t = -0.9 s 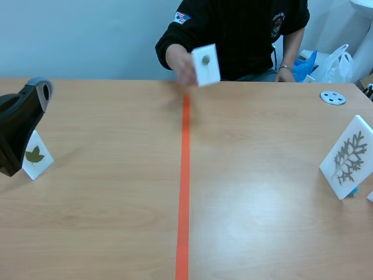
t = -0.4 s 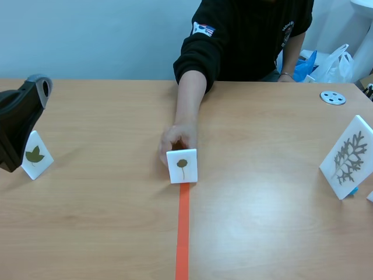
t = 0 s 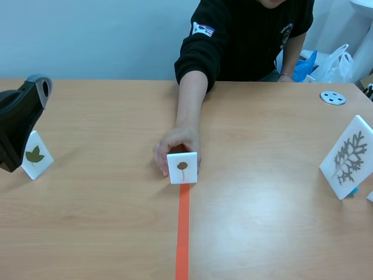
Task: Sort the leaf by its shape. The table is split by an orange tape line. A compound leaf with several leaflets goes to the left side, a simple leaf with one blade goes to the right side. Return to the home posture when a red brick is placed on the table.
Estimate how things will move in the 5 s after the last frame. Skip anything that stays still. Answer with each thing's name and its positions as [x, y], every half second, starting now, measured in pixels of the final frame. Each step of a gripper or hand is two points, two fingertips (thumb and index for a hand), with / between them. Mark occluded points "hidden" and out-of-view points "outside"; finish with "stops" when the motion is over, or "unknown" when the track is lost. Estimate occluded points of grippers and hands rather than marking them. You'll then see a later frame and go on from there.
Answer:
white card with round leaf: [182, 168] [182, 168] [182, 168] [182, 168] [182, 168] [182, 168] [182, 168] [182, 167] [181, 164] [178, 158] [141, 150]
human hand on the left: [198, 170]/[166, 176] [214, 116]/[166, 129] [213, 101]/[182, 111] [212, 86]/[199, 93] [213, 80]/[206, 86] [213, 80]/[206, 86] [216, 80]/[208, 86] [217, 80]/[209, 86] [214, 80]/[207, 86] stops
human hand on the right: [277, 85]/[284, 95] [276, 85]/[284, 94] [276, 85]/[284, 94] [277, 85]/[284, 94] [280, 82]/[287, 89] [285, 79]/[291, 82] [284, 78]/[289, 82] [285, 79]/[290, 84] [296, 82]/[303, 87] [309, 84]/[318, 89] outside
robot's left gripper: outside/[40, 77] outside/[40, 78] [20, 123]/[66, 148] [89, 158]/[119, 186] [125, 149]/[148, 180] [167, 149]/[185, 182] [172, 154]/[185, 177] [177, 161]/[182, 171] [179, 164]/[181, 167] [178, 154]/[179, 157] [142, 140]/[143, 142]

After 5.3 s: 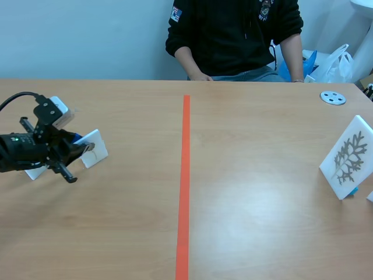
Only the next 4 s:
white card with round leaf: [91, 149] [71, 150] [62, 150] stops
human hand on the left: [213, 80]/[206, 86] [213, 80]/[206, 86] [213, 80]/[206, 86] [215, 80]/[207, 85] [225, 81]/[220, 86] [238, 82]/[233, 88] [237, 100]/[219, 106] [228, 130]/[191, 137] [219, 160]/[163, 167]
human hand on the right: outside outside outside [278, 86]/[284, 95] [257, 84]/[260, 92] [243, 83]/[244, 91] outside outside outside
robot's left gripper: [87, 142]/[89, 144] [52, 140]/[55, 141] [50, 137]/[58, 143] [41, 116]/[73, 139] outside/[41, 104] [3, 48]/[62, 78] outside/[58, 73] outside/[58, 71] outside/[56, 68]

